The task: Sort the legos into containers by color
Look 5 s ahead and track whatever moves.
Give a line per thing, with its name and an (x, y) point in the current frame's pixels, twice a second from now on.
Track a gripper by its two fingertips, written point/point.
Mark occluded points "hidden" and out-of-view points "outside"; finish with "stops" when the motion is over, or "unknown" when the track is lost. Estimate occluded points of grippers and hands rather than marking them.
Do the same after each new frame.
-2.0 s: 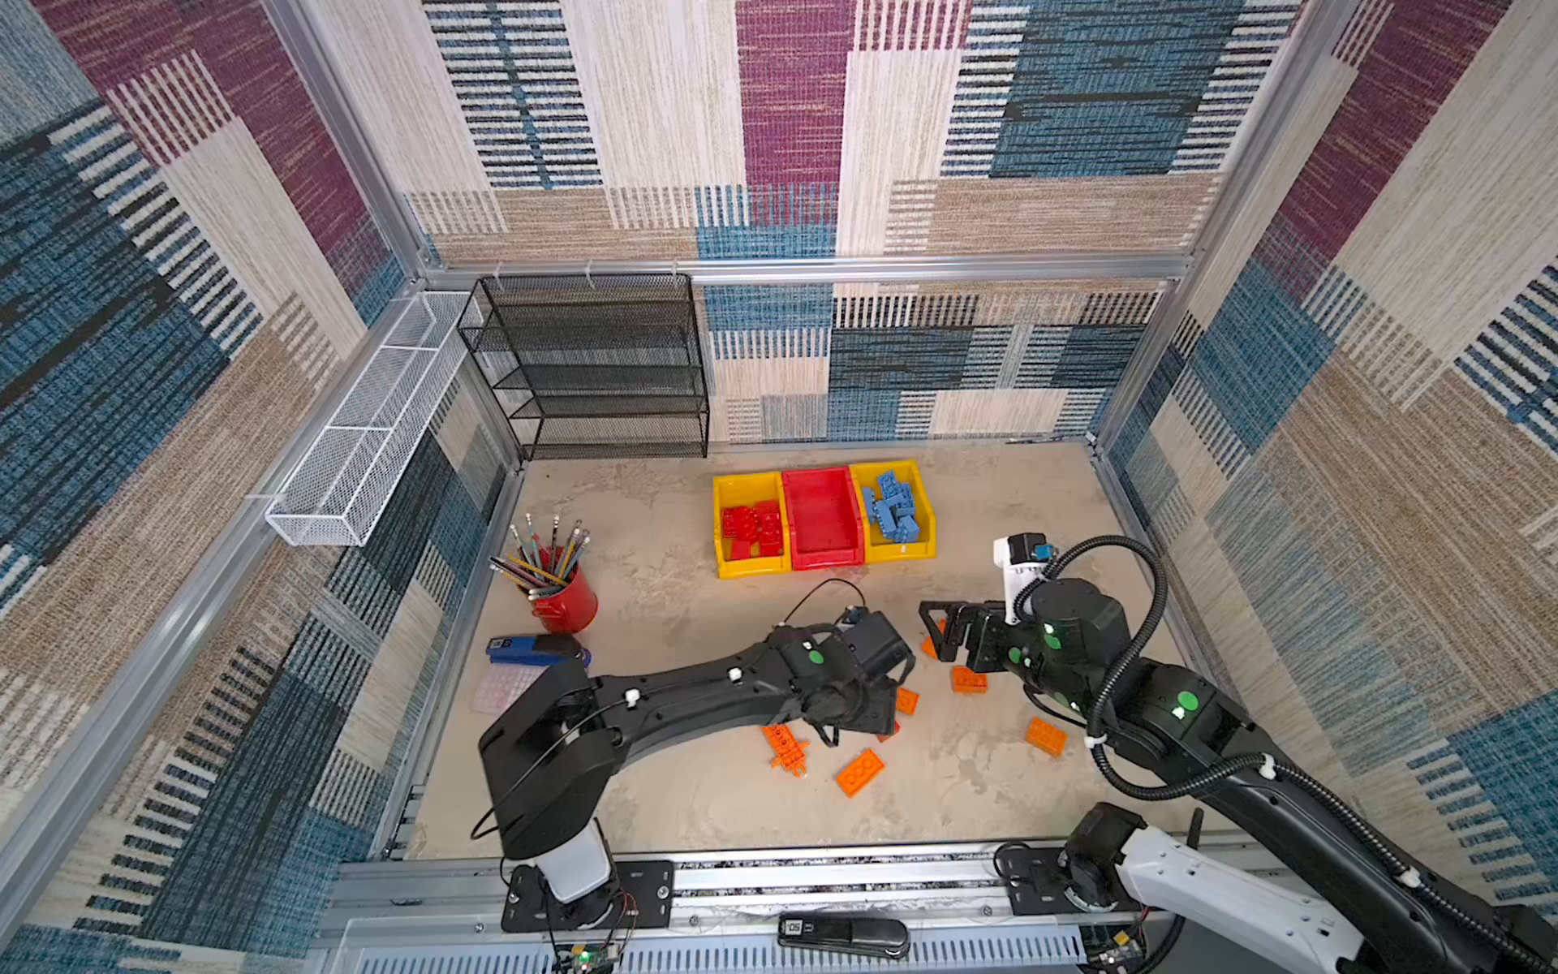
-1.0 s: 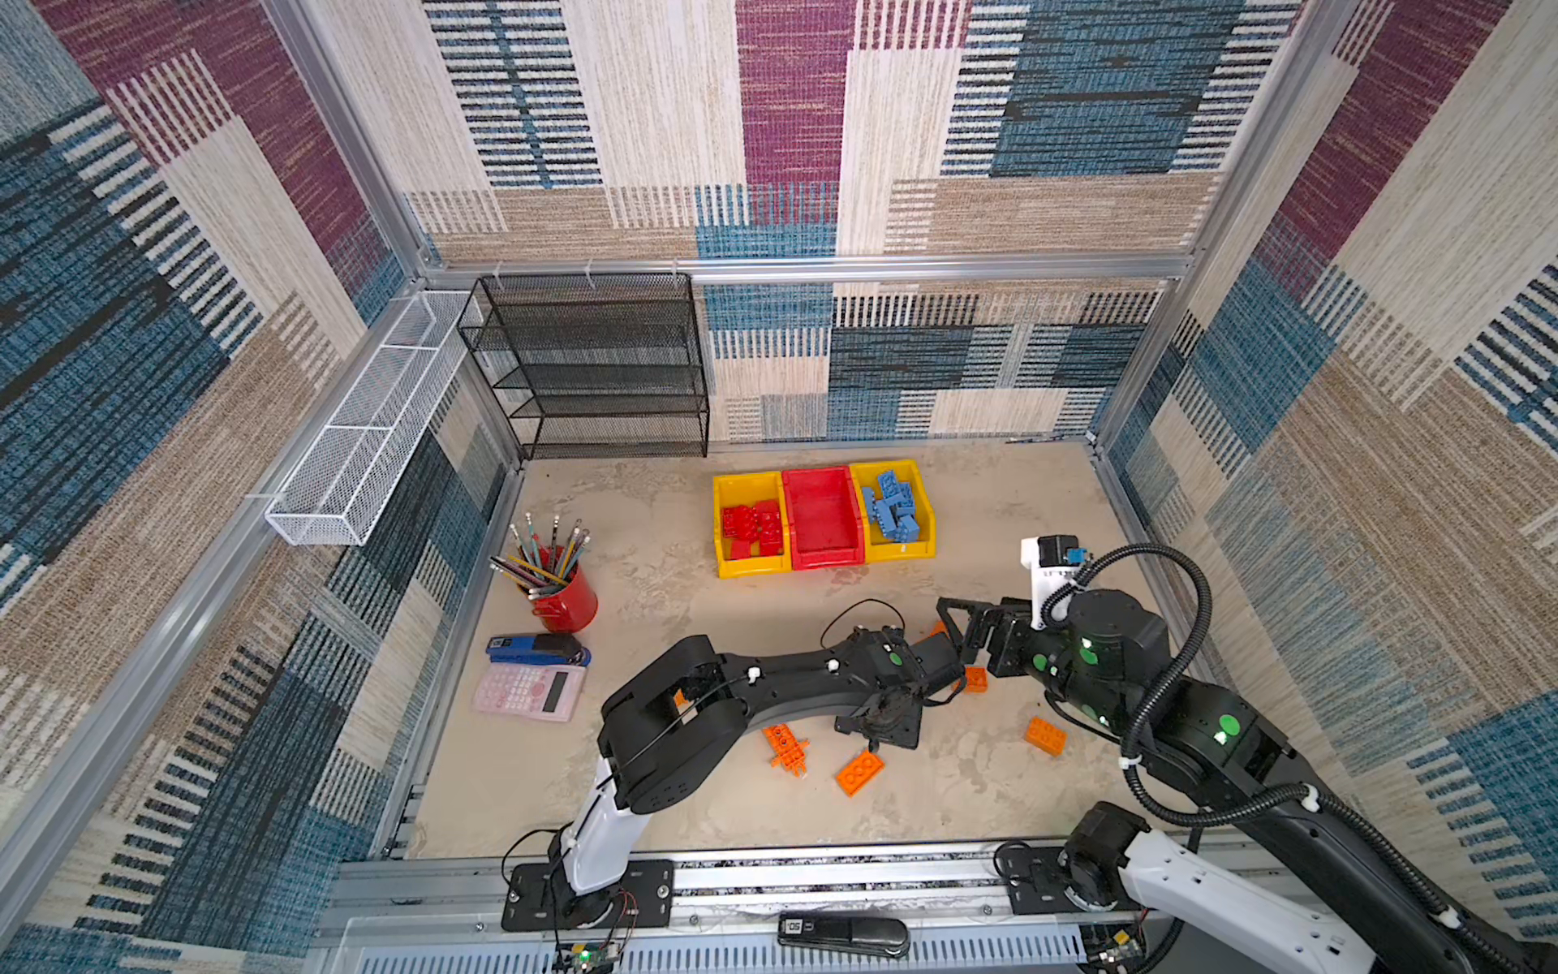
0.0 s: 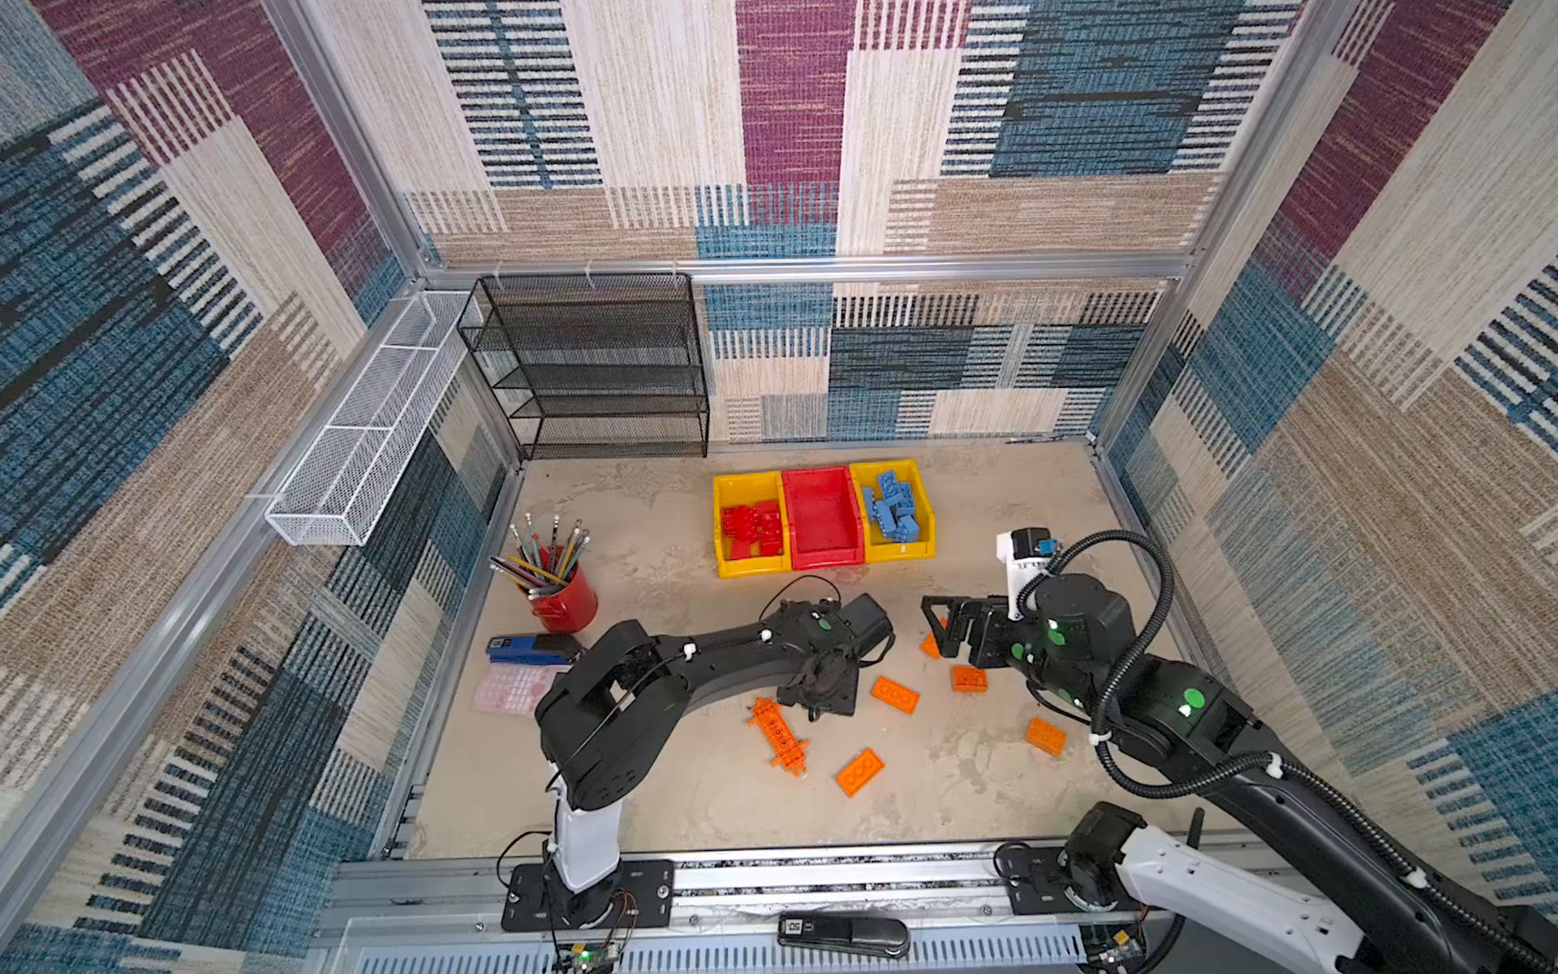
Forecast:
robot's left gripper: (802, 695)/(841, 702) (811, 695)/(850, 700) (819, 688)/(857, 694) (812, 689)/(849, 698) (819, 691)/(834, 695) (780, 601)/(800, 603) (741, 512)/(760, 510) (733, 510)/(773, 504) (704, 581)/(747, 570) (686, 670)/(731, 660) (651, 712)/(697, 698)
robot's right gripper: (924, 602)/(985, 602) (915, 599)/(976, 595) (916, 598)/(978, 594) (915, 598)/(976, 593) (911, 595)/(973, 591) (899, 580)/(961, 577) (862, 566)/(921, 559) (845, 571)/(904, 560) (846, 602)/(901, 590) (808, 649)/(855, 632) (769, 730)/(808, 712)

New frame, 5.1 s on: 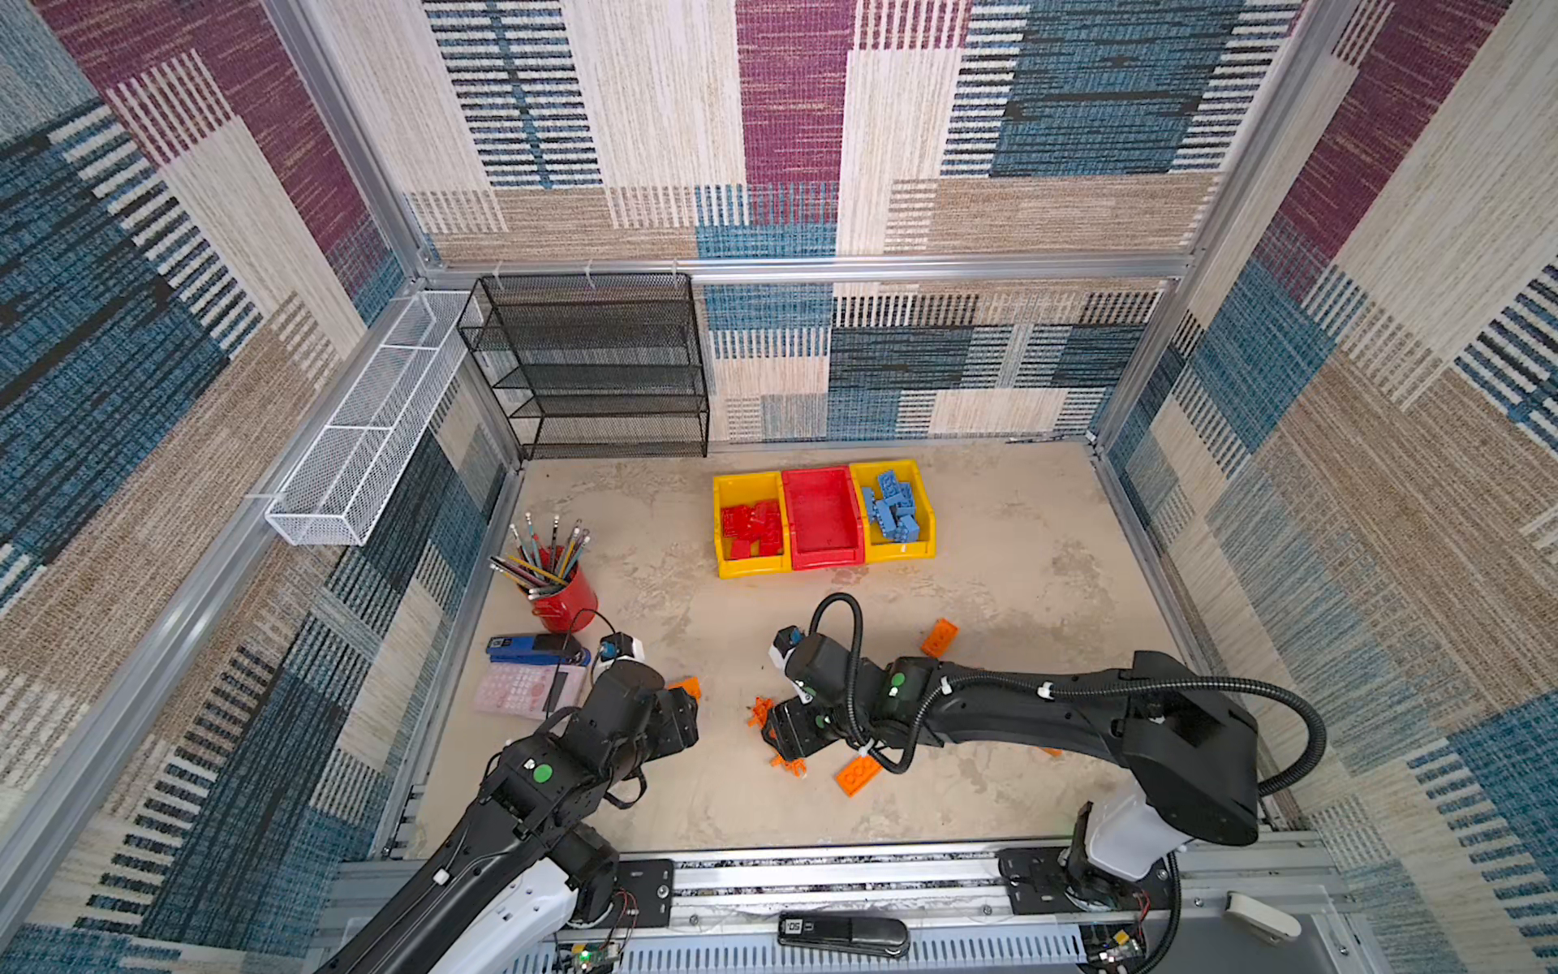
long orange lego chassis: (777, 735) (777, 735) (786, 717) (816, 626) (819, 513) stops
robot's left gripper: (649, 718)/(695, 704) (639, 731)/(684, 714) (638, 731)/(684, 714) (658, 680)/(723, 666) (686, 644)/(751, 638) (677, 640)/(742, 633) (659, 650)/(726, 643) (634, 693)/(702, 683) (642, 690)/(698, 687) (670, 689)/(705, 689) (670, 699)/(703, 698)
robot's right gripper: (765, 734)/(804, 715) (758, 743)/(794, 725) (777, 731)/(795, 721) (810, 612)/(830, 607) (802, 482)/(820, 478) (803, 506)/(829, 500) (805, 502)/(838, 495) (836, 605)/(878, 595) (851, 610)/(905, 597) stops

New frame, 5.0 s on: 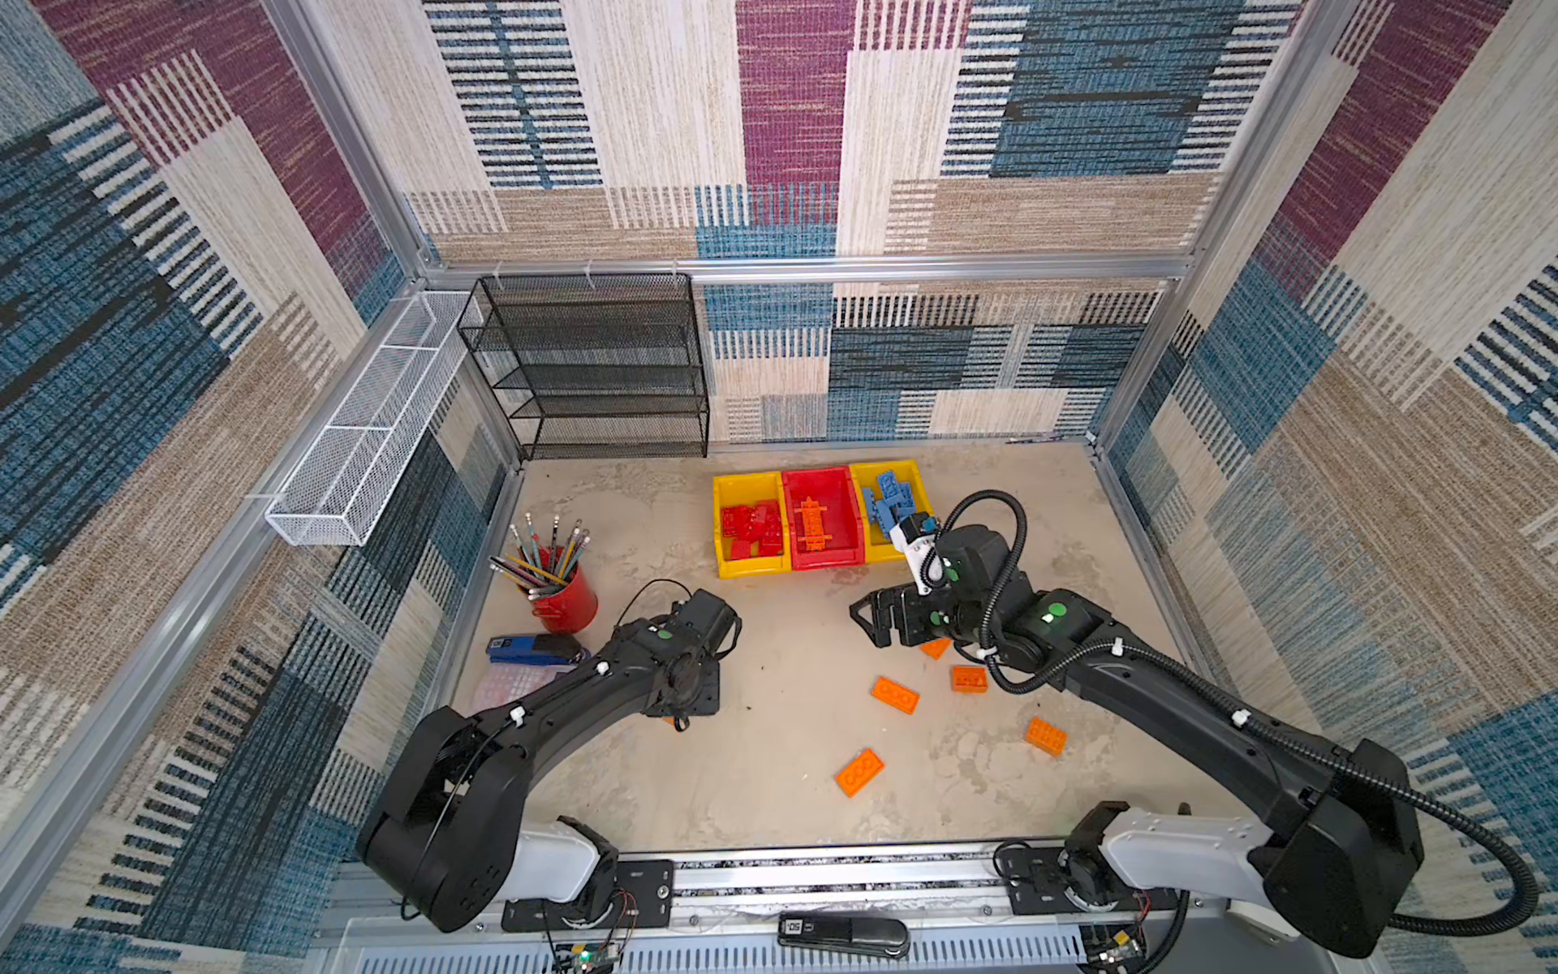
orange lego brick: (679, 706) hidden hidden hidden (825, 519) (831, 513) hidden (833, 511) stops
robot's left gripper: (670, 699)/(703, 698) (679, 711)/(700, 710) (707, 657)/(723, 656) (788, 523)/(802, 523) (802, 518)/(816, 519) (804, 507)/(847, 507) (796, 505)/(852, 505) (709, 597)/(772, 595) (679, 625)/(744, 620) (656, 643)/(723, 636) (653, 649)/(719, 642)
robot's right gripper: (851, 611)/(905, 598) (854, 609)/(906, 594) (869, 622)/(920, 607) (886, 631)/(937, 621) (890, 621)/(943, 612) (895, 616)/(950, 610) (887, 634)/(939, 629) (878, 667)/(921, 664) (879, 687)/(922, 684) (870, 697)/(906, 689) (869, 689)/(885, 685)

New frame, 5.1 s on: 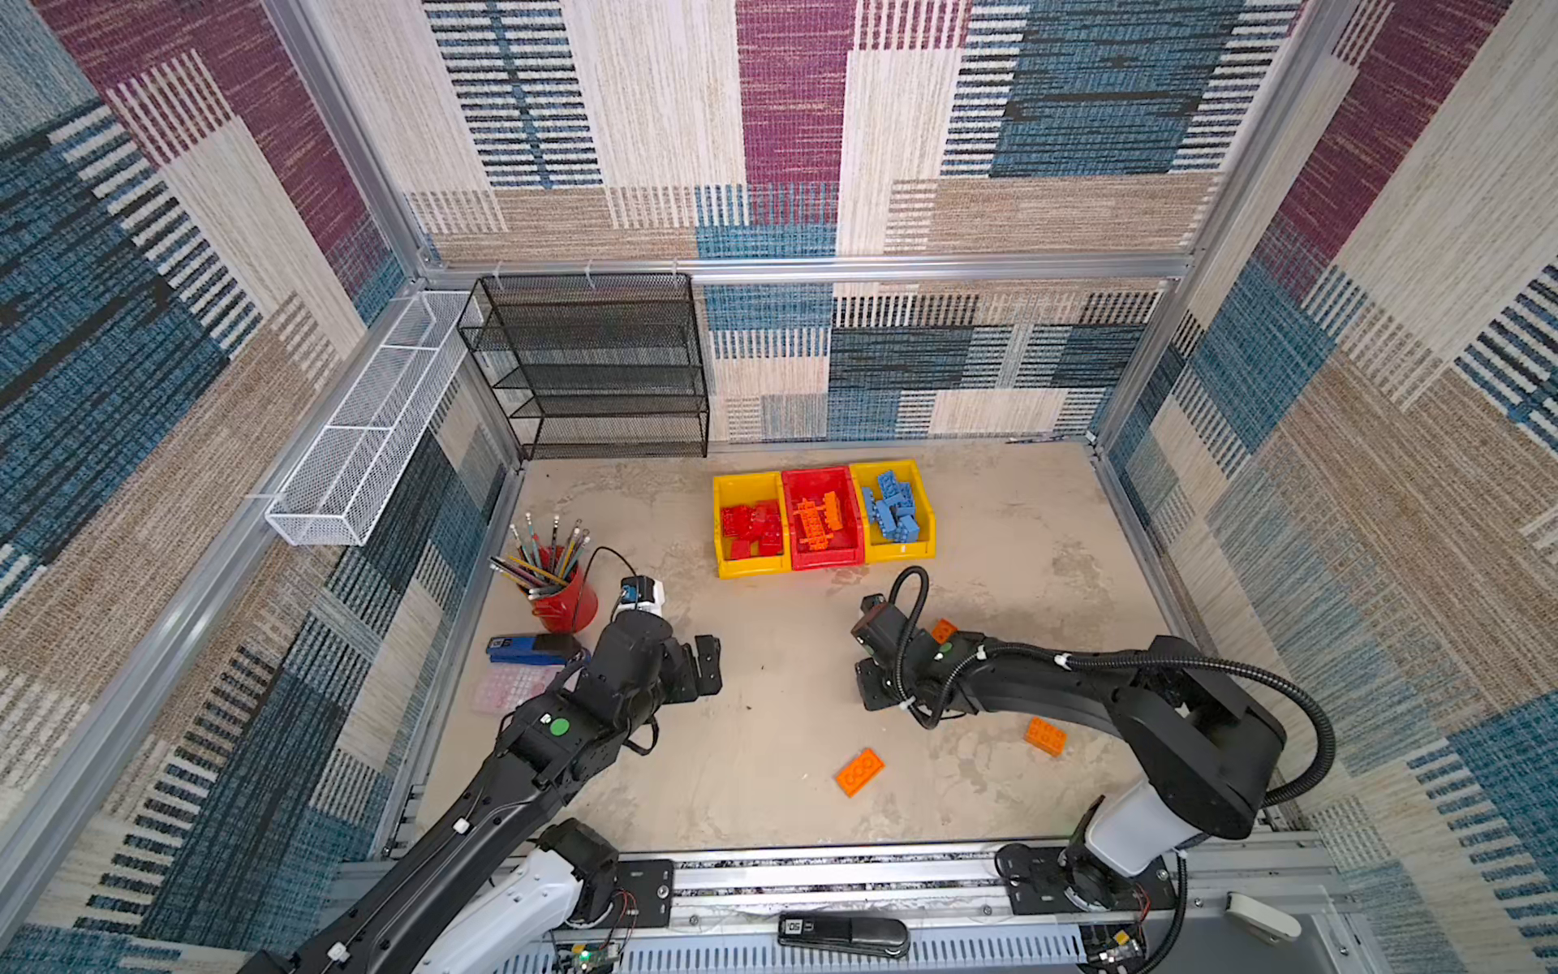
orange lego brick: hidden (879, 684) hidden (818, 521) stops
robot's left gripper: (651, 652)/(718, 644) (652, 651)/(718, 644) (643, 657)/(711, 648) (644, 652)/(712, 642) (678, 654)/(743, 650) (770, 663)/(834, 682) (763, 651)/(828, 671) (750, 644)/(816, 666) (740, 641)/(807, 665) (733, 645)/(799, 669) (718, 637)/(785, 656)
robot's right gripper: (866, 688)/(883, 683) (841, 625)/(860, 620) (806, 513)/(822, 509) (793, 495)/(830, 482) (855, 554)/(897, 544) (919, 624)/(976, 627) (909, 630)/(954, 637) (912, 611)/(955, 618) (909, 628)/(948, 634) (921, 627)/(936, 629) (875, 535)/(891, 536)

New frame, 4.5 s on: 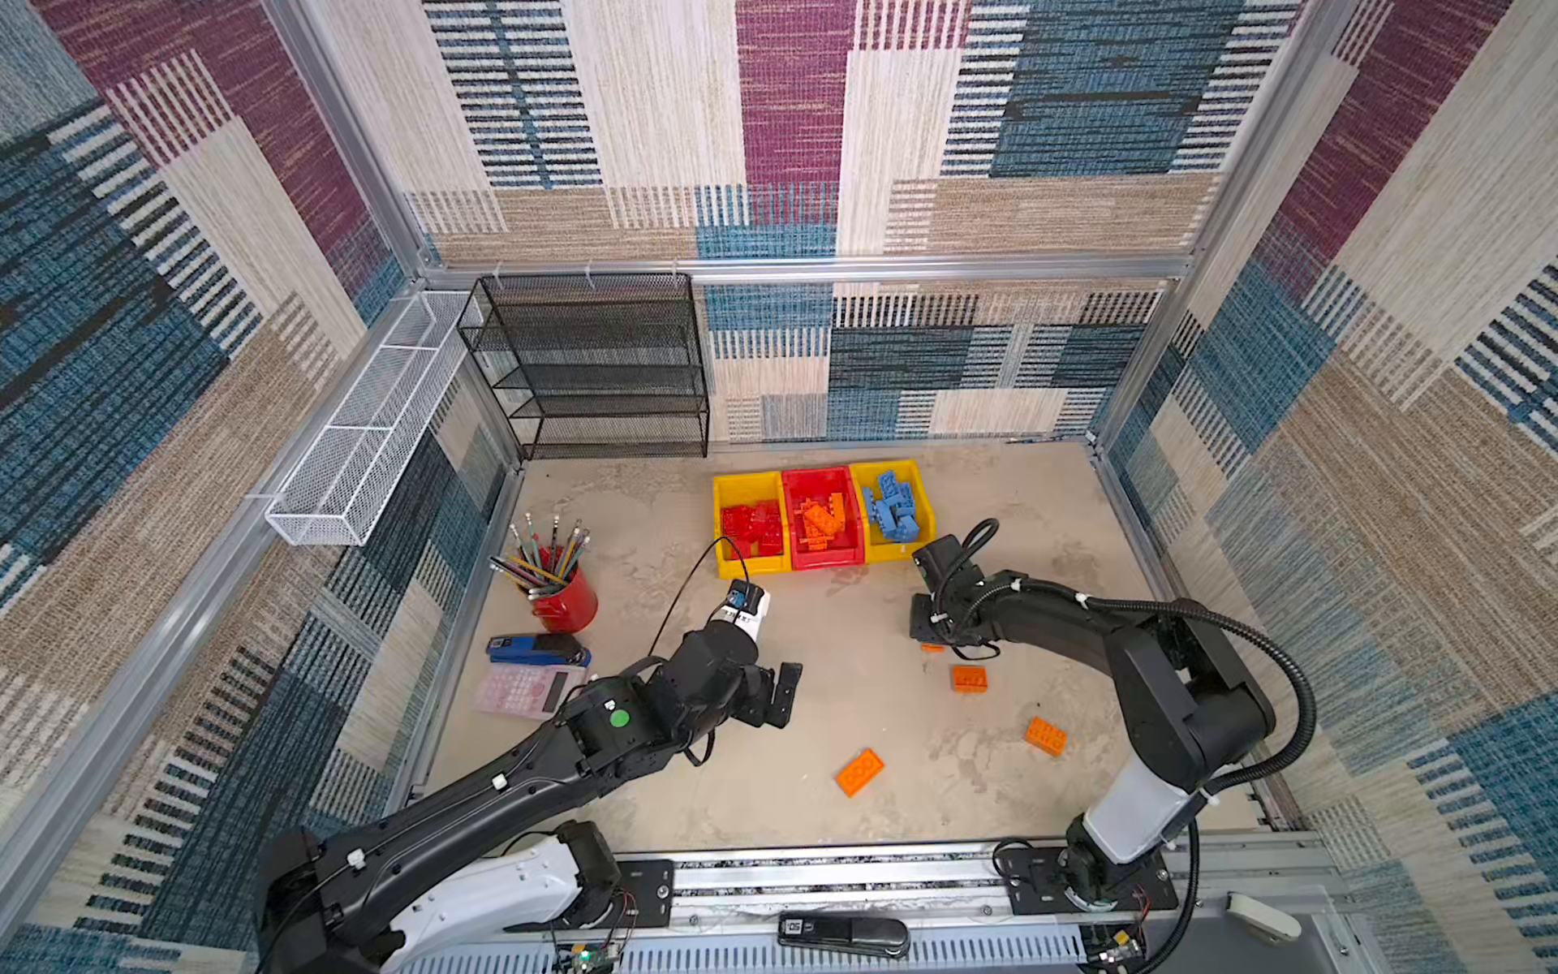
orange lego brick: (935, 636) hidden (828, 509) stops
short orange lego brick: (969, 679) (969, 679) (969, 679) (969, 679) (969, 679) (969, 679) hidden hidden hidden (828, 509) (823, 514)
robot's left gripper: (733, 645)/(799, 669) (718, 637)/(785, 656) (696, 629)/(763, 636) (697, 626)/(763, 630) (725, 655)/(786, 658) (757, 653)/(818, 662) (751, 646)/(814, 659) (748, 646)/(811, 659) (731, 638)/(794, 645) (705, 631)/(769, 631) (703, 634)/(766, 632)
robot's right gripper: (921, 627)/(936, 629) (875, 535)/(891, 536) (817, 476)/(832, 475) (806, 484)/(836, 481) (903, 599)/(940, 599) (953, 663)/(997, 675) (943, 671)/(985, 682) (942, 669)/(971, 674) (869, 527)/(896, 528) (815, 485)/(840, 483) (805, 496)/(845, 490)

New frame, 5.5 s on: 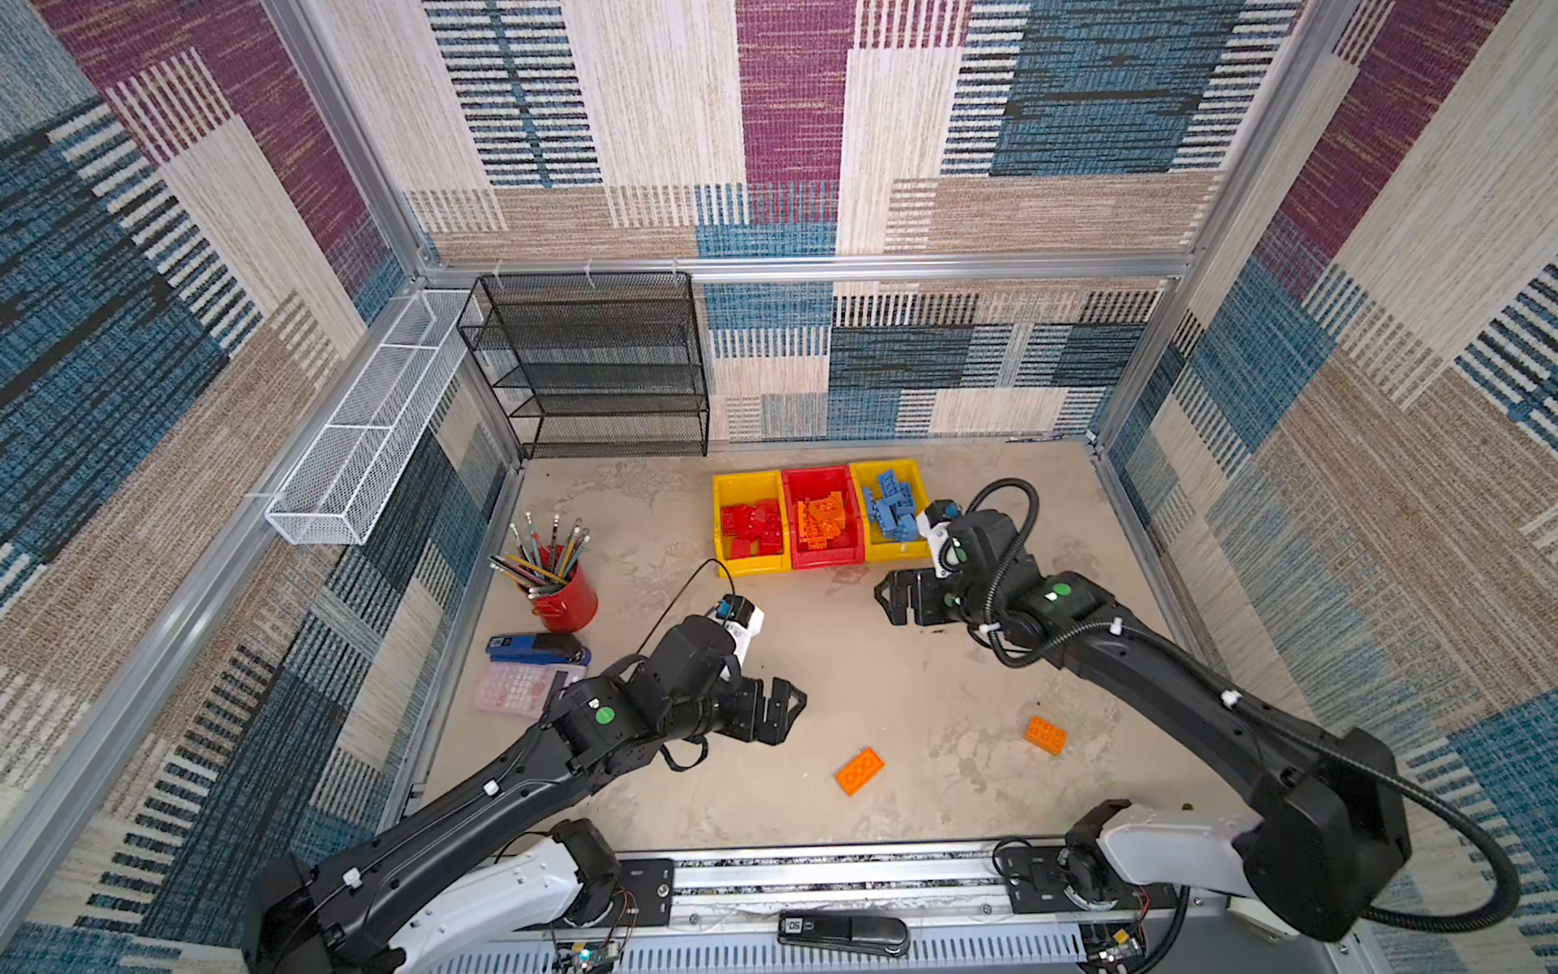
orange lego brick: (859, 772) (859, 772) (859, 772) hidden hidden hidden hidden hidden (820, 521) stops
robot's left gripper: (743, 685)/(803, 700) (786, 748)/(843, 776) (826, 755)/(877, 787) (825, 749)/(869, 780) (847, 763)/(876, 784) (837, 742)/(855, 754) (824, 577)/(844, 583) (828, 508)/(846, 512) (808, 504)/(853, 511) (777, 570)/(830, 575) (757, 629)/(809, 638)
robot's right gripper: (877, 593)/(934, 587) (921, 632)/(980, 632) (929, 636)/(987, 636) (934, 632)/(993, 633) (936, 633)/(996, 636) (936, 629)/(996, 632) (926, 593)/(988, 597) (939, 569)/(1004, 575) (966, 593)/(1031, 609) (997, 647)/(1064, 680) (1006, 699)/(1070, 743)

